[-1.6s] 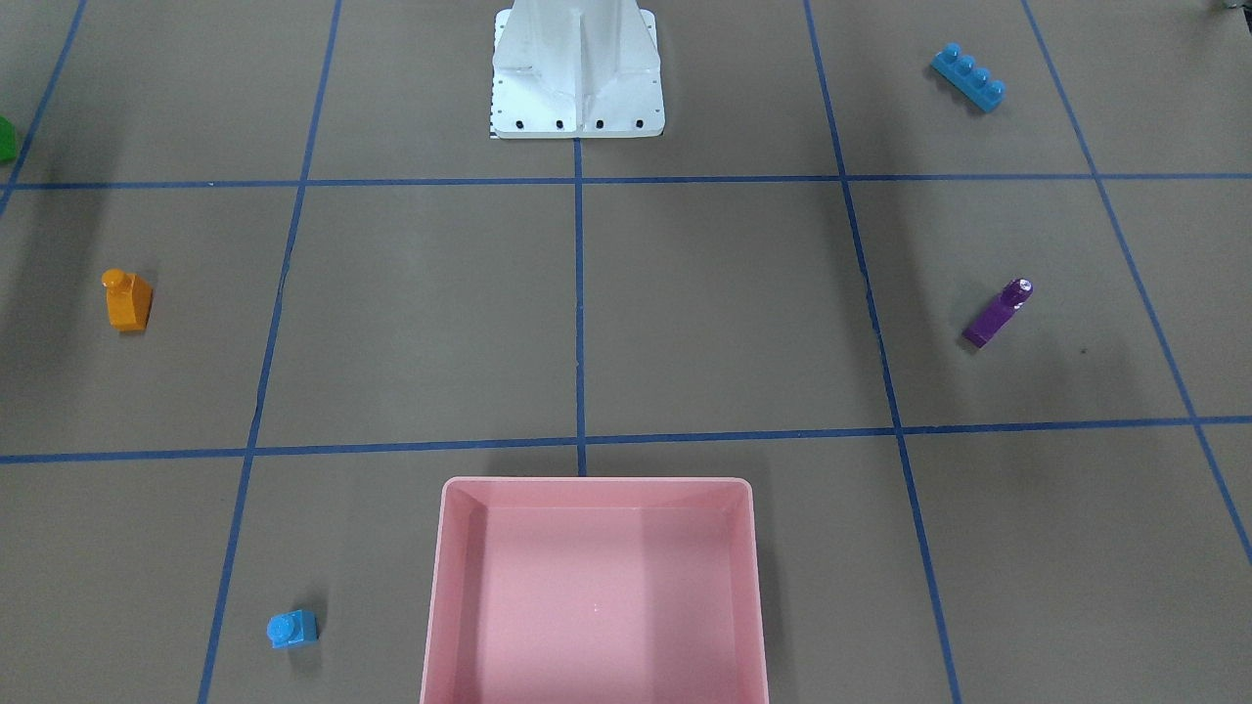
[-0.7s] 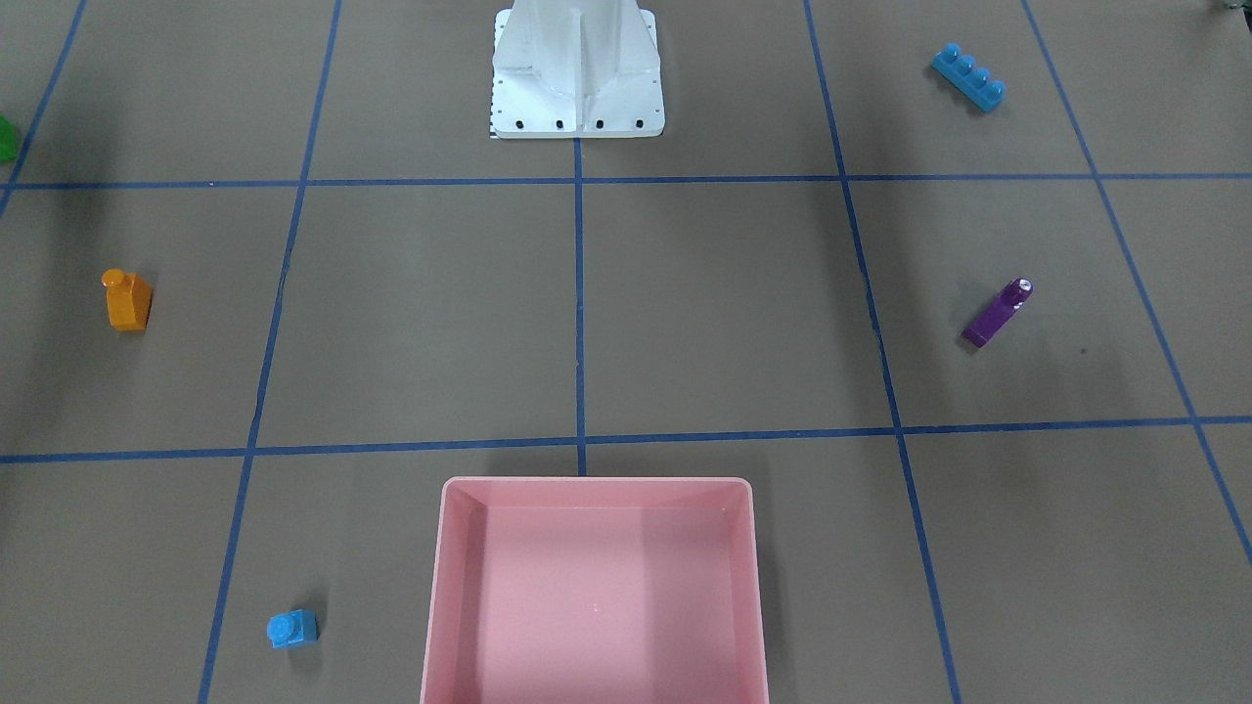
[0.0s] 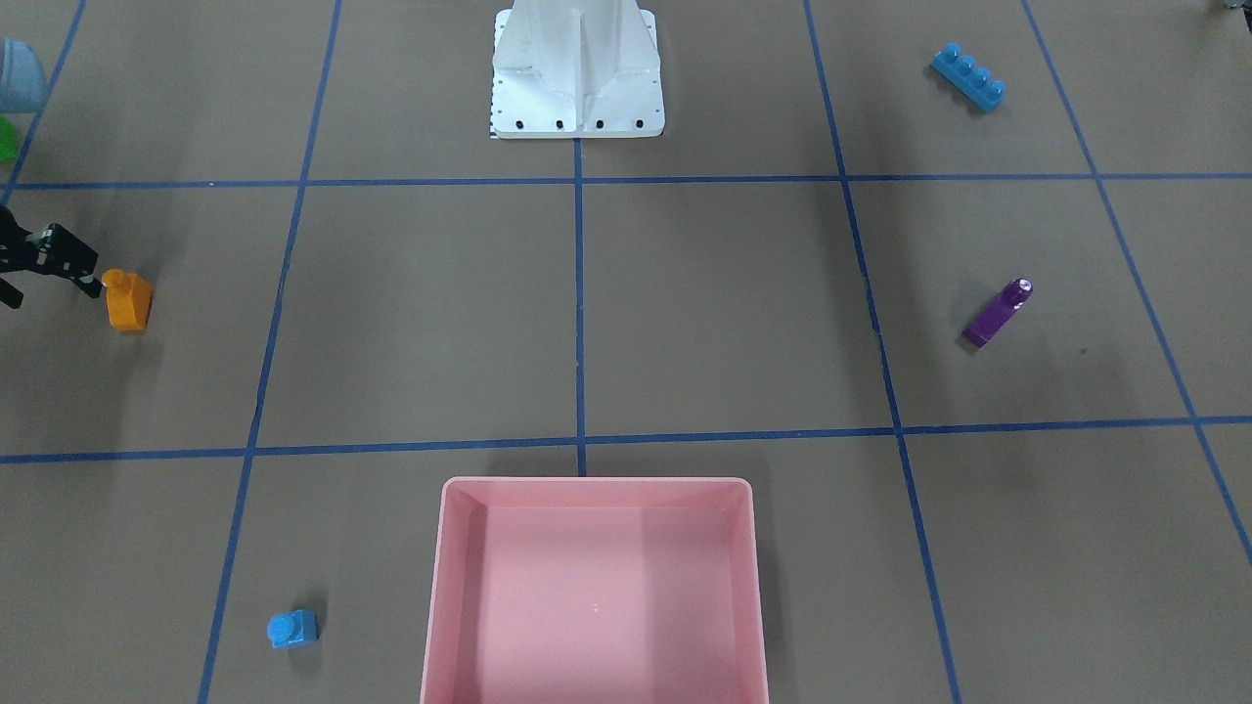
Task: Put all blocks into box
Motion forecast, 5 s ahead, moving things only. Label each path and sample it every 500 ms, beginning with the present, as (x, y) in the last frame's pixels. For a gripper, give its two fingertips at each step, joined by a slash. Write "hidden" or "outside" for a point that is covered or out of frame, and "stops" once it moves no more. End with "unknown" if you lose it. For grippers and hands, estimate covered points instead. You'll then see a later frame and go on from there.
orange sloped block: (127, 301) (127, 301) (127, 301) (141, 313) (156, 325) (239, 389) (355, 478) (463, 561) (497, 582) (517, 595) (513, 597)
robot's right gripper: (96, 295)/(23, 305) (136, 299)/(66, 307) (149, 299)/(86, 307) (140, 300)/(115, 304) (160, 308)/(134, 314) (239, 368)/(208, 371) (383, 459)/(348, 460) (490, 556)/(454, 555) (508, 587)/(474, 587) (534, 581)/(460, 582) (550, 574)/(455, 575)

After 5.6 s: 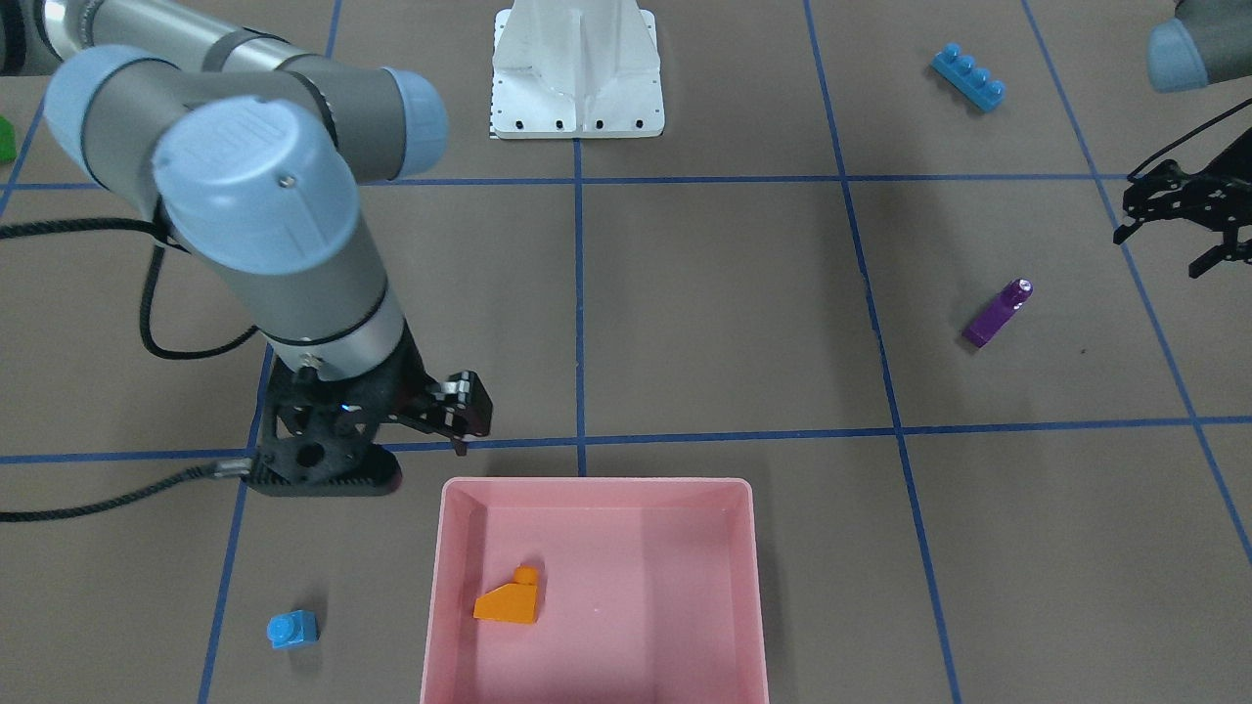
purple block: (998, 313) (998, 313) (998, 313) (998, 312) (998, 312) (994, 313) (944, 352) (860, 462) (776, 572) (737, 600) (701, 622)
robot's left gripper: (1185, 273)/(1115, 242) (1101, 287)/(1038, 252) (1059, 311)/(1001, 275) (1034, 314)/(992, 286) (1021, 309)/(986, 285) (1008, 299)/(985, 290) (955, 314)/(932, 312) (871, 392)/(842, 395) (775, 522)/(742, 529) (725, 569)/(680, 576) (738, 552)/(647, 559)
robot's right gripper: (453, 444)/(351, 444) (287, 341)/(191, 349) (242, 317)/(148, 325) (240, 318)/(147, 326) (242, 319)/(148, 326) (242, 321)/(148, 327) (248, 323)/(154, 331) (252, 337)/(158, 346) (252, 366)/(161, 377) (250, 370)/(158, 382) (250, 386)/(158, 396)

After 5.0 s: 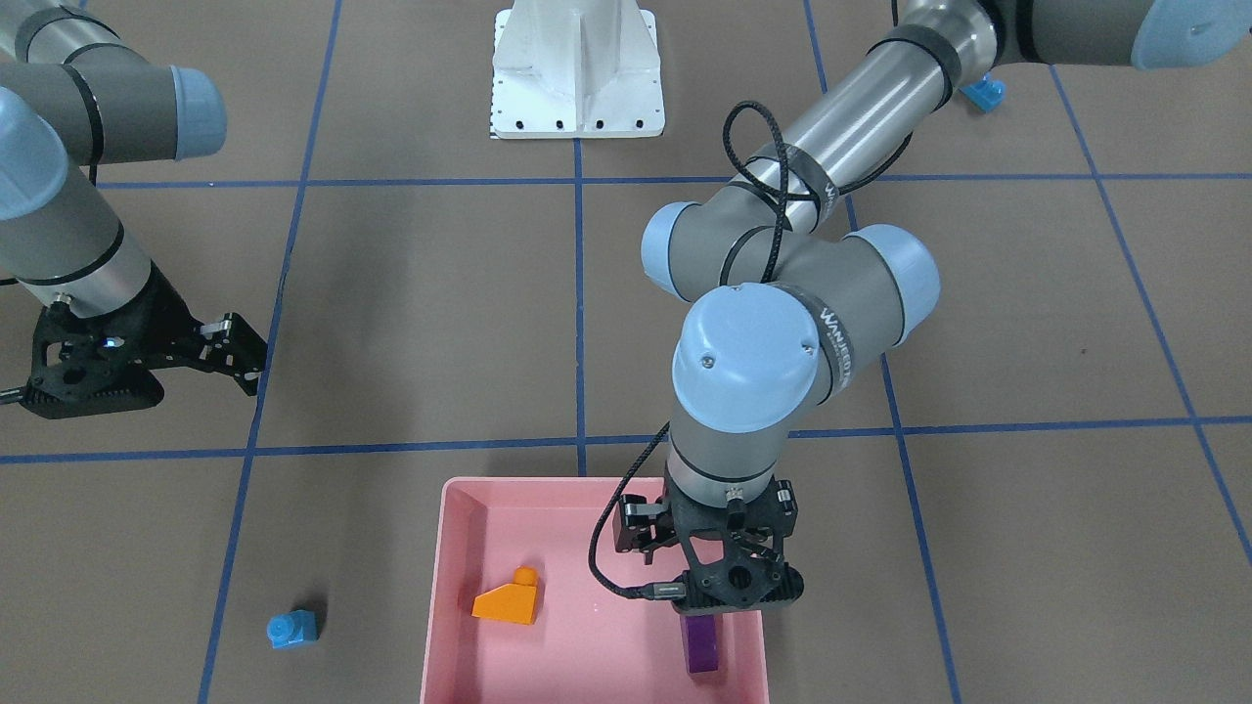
small blue block: (291, 628) (291, 628) (291, 628) (288, 634) (279, 651) (274, 661) hidden hidden hidden (608, 559) (606, 557)
robot's left gripper: (742, 547)/(651, 554) (884, 416)/(795, 408) (962, 319)/(878, 306) stops
robot's right gripper: (252, 392)/(160, 402) (285, 506)/(193, 516) (315, 595)/(226, 611) (327, 616)/(245, 631) (303, 627)/(271, 633) (321, 665)/(284, 668) (525, 614)/(486, 610) (619, 567)/(585, 563) (624, 558)/(593, 556) (624, 555)/(593, 554) (656, 558)/(573, 554)

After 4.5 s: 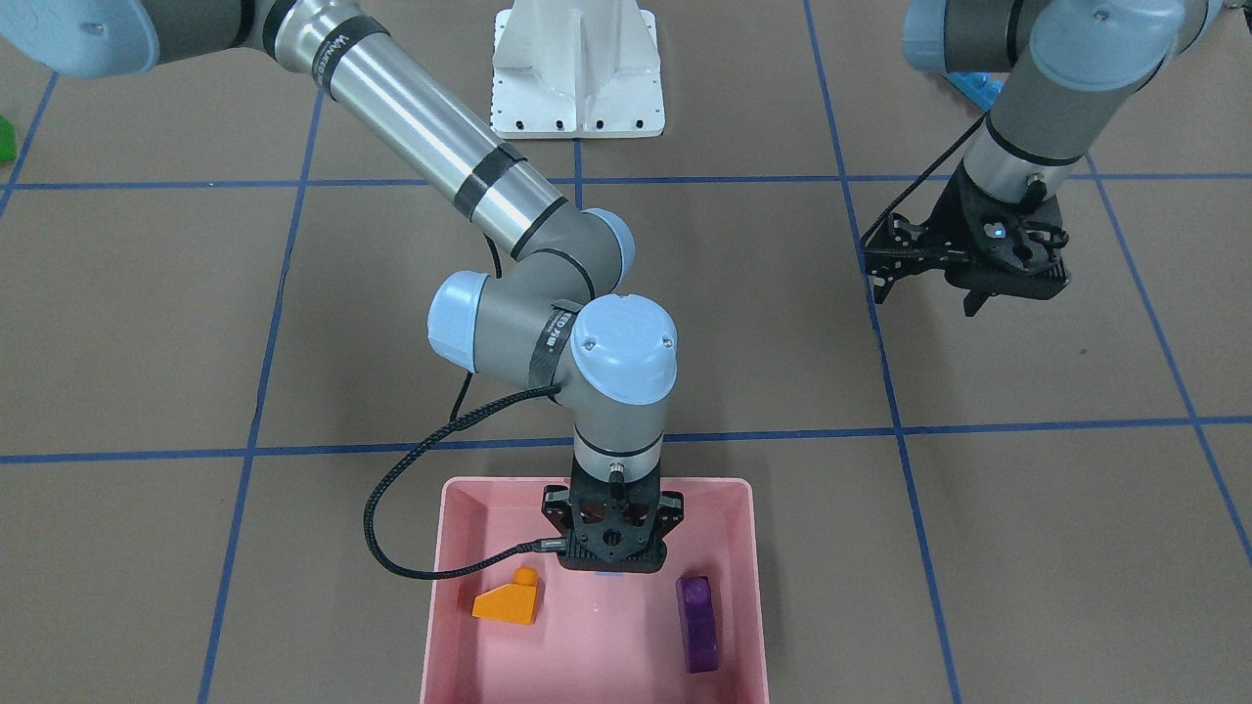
robot's left gripper: (962, 311)/(879, 299) (962, 310)/(878, 297) (993, 275)/(911, 265) (1038, 246)/(960, 243) (1073, 194)/(1005, 199) (1054, 132)/(995, 141) (1037, 100)/(978, 109) (1027, 89)/(971, 95) (1001, 72)/(952, 77) (976, 68)/(952, 71) (953, 53)/(936, 54)
robot's right gripper: (624, 555)/(594, 554) (653, 557)/(574, 553) (665, 518)/(567, 516) (525, 399)/(428, 403) (339, 275)/(244, 283) (224, 193)/(129, 199) (155, 134)/(59, 139) (134, 113)/(42, 122) (124, 112)/(32, 120) stops

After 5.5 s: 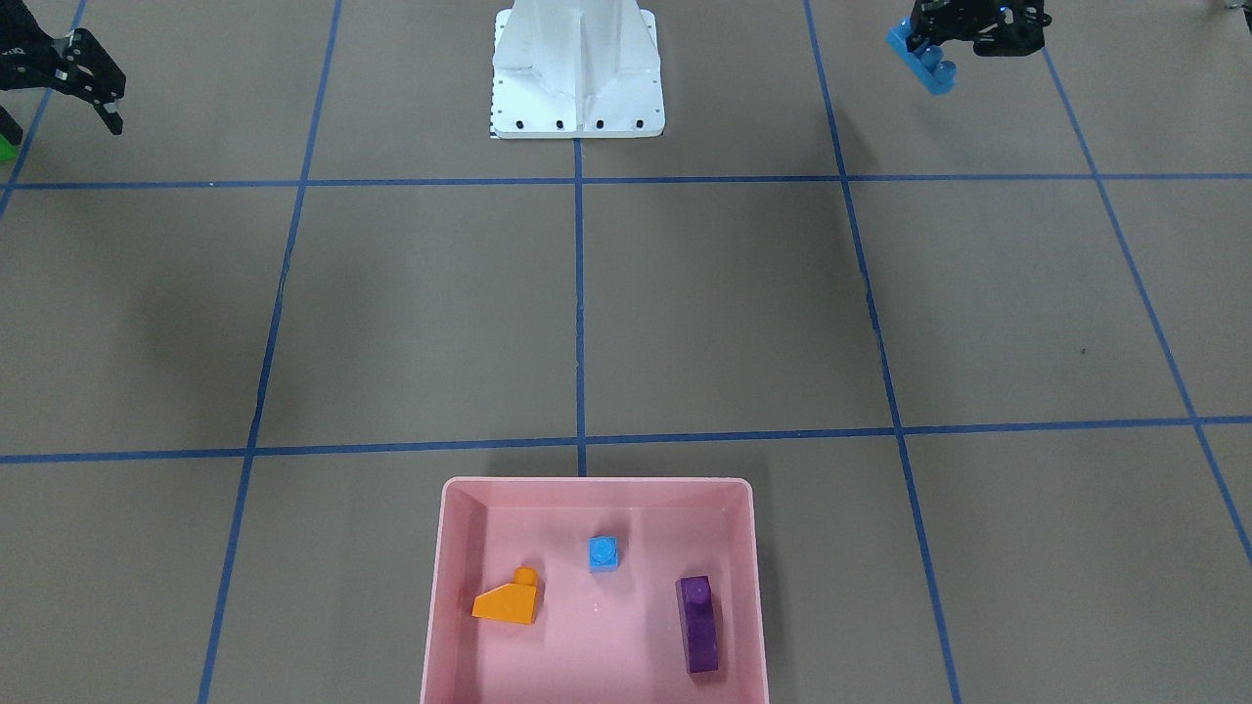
orange sloped block: (509, 598) (509, 598) (509, 598) (509, 598) (509, 598) (509, 598) (499, 612) (491, 622) stops
small blue block: (603, 553) (603, 553) (603, 553) (603, 553) (603, 553) hidden hidden (665, 518) stops
long blue block: (921, 57) (874, 110) (815, 181) (727, 301) (638, 421) (609, 523) (592, 563) (583, 579) stops
robot's left gripper: (923, 50)/(906, 50) (879, 99)/(864, 97) (808, 161)/(791, 159) (725, 246)/(702, 246) (644, 387)/(615, 392) (598, 486)/(568, 496) (601, 543)/(569, 557) (581, 512)/(505, 537) (625, 448)/(536, 466) (863, 334)/(777, 328) (1049, 277)/(963, 260)
robot's right gripper: (118, 133)/(25, 142) (105, 180)/(18, 192) (72, 192)/outside (32, 179)/outside (21, 175)/outside (22, 174)/outside (22, 175)/outside (15, 165)/outside outside outside outside

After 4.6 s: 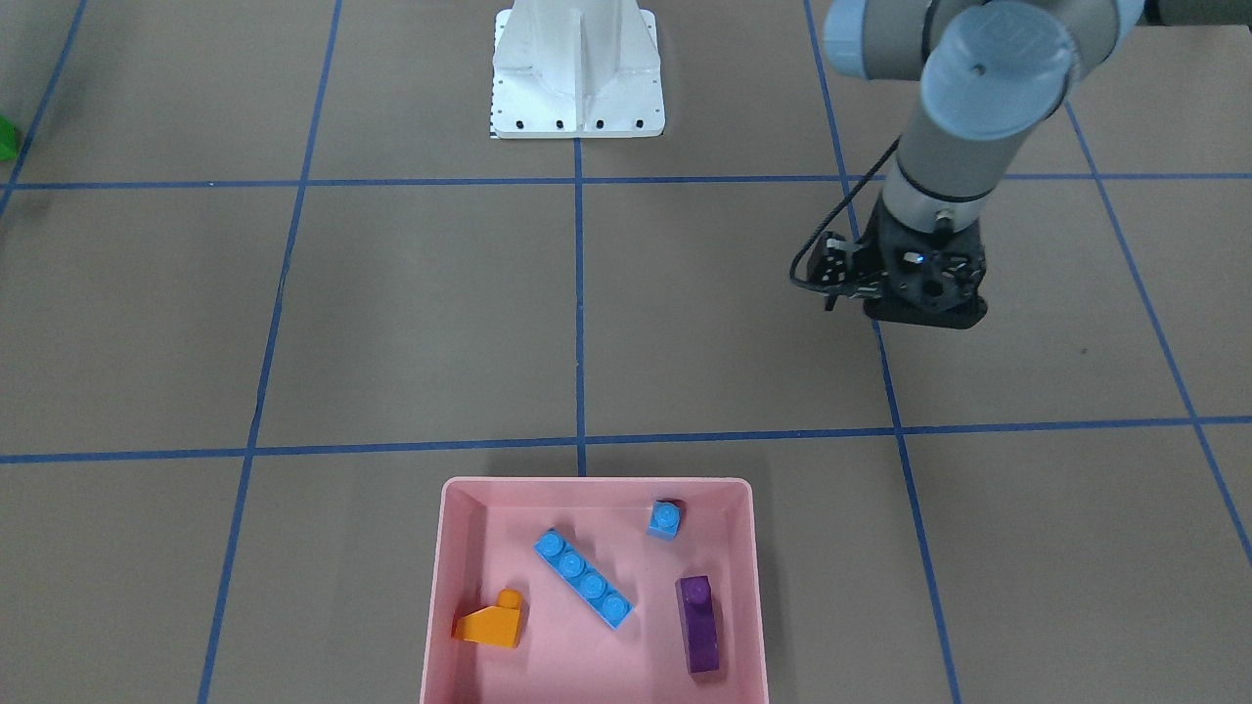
green block: (4, 141) (4, 141) (4, 141) (4, 141) (4, 143) (4, 144) (7, 136) (12, 126) (37, 155) (81, 219) (201, 321)
robot's left gripper: (914, 316)/(829, 307) (1093, 277)/(1005, 258) outside outside outside outside outside outside stops
robot's right gripper: outside outside outside (20, 130)/outside (21, 123)/outside (7, 126)/outside outside (13, 115)/outside (42, 128)/(20, 136) (90, 202)/(64, 209) (187, 302)/(155, 308)

